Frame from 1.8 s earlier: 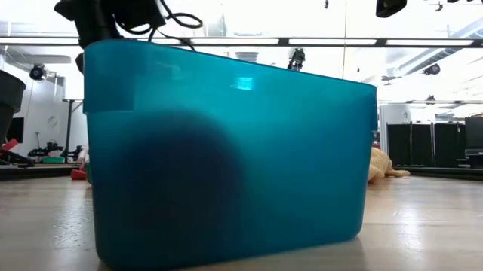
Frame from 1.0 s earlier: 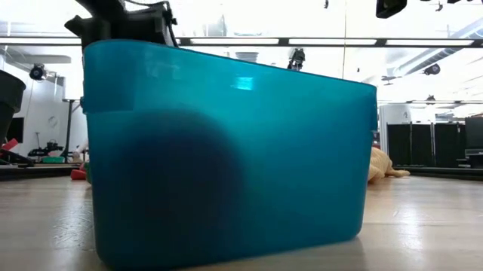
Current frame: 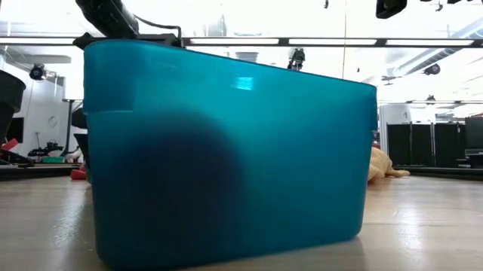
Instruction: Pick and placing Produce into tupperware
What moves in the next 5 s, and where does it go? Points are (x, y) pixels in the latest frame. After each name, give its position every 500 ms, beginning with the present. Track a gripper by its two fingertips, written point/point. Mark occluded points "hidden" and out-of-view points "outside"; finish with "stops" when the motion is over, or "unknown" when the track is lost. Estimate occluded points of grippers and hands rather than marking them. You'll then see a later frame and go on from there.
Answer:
green toy vegetable: (103, 170) hidden hidden hidden hidden (219, 35) (228, 67) hidden hidden hidden hidden
robot's left gripper: (120, 167)/(120, 169) (124, 164)/(123, 165) (139, 152)/(137, 151) (185, 115)/(184, 111) (208, 86)/(204, 78) (223, 37)/(211, 19) (239, 71)/(225, 55) (242, 75)/(223, 56) (234, 85)/(224, 77) (207, 116)/(202, 116) (195, 142)/(189, 145)

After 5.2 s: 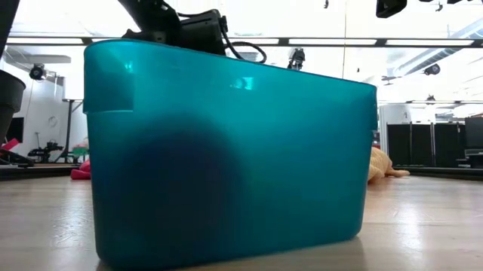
robot's left gripper: (193, 146)/(187, 150) (192, 154)/(186, 159) (194, 157)/(188, 162) (191, 157)/(188, 159) (203, 125)/(201, 126) (226, 61)/(221, 57) (235, 66)/(229, 63) (231, 80)/(223, 76) (234, 82)/(218, 74) (236, 52)/(223, 47) outside

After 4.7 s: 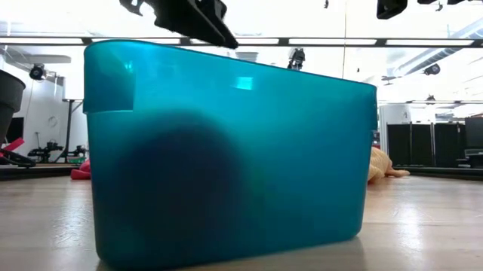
robot's left gripper: (227, 29)/(218, 25) outside outside outside outside outside outside outside outside outside outside

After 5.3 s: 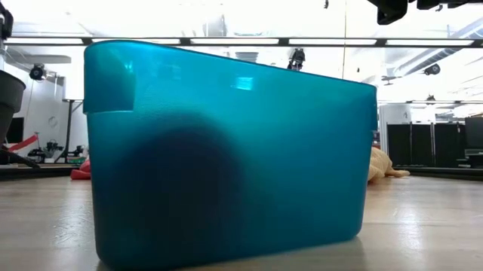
robot's right gripper: outside outside outside outside outside outside outside/(324, 5) stops

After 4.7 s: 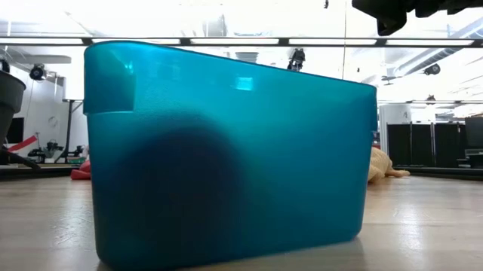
robot's left gripper: outside outside outside outside outside outside outside outside outside (106, 2)/(106, 2) (121, 38)/(121, 38)
robot's right gripper: outside/(325, 7) outside/(325, 7) outside/(325, 7) outside/(325, 8) (337, 1)/(326, 15) outside/(326, 14) (338, 5)/(327, 19) stops

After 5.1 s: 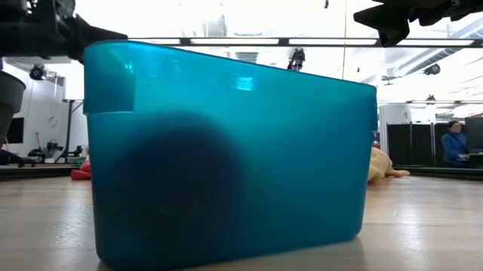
teal plastic tub: (225, 153) (225, 153) (225, 153) (225, 153) (225, 153) (225, 153) (225, 153) (225, 153) (225, 153) (240, 154) (245, 154)
robot's left gripper: (122, 39)/(122, 39) (115, 47)/(115, 47) (117, 56)/(117, 56) (117, 58)/(117, 58) stops
robot's right gripper: (338, 5)/(327, 19) outside/(326, 16) outside outside outside outside outside outside/(59, 62) outside/(34, 94) outside/(22, 121) outside/(18, 134)

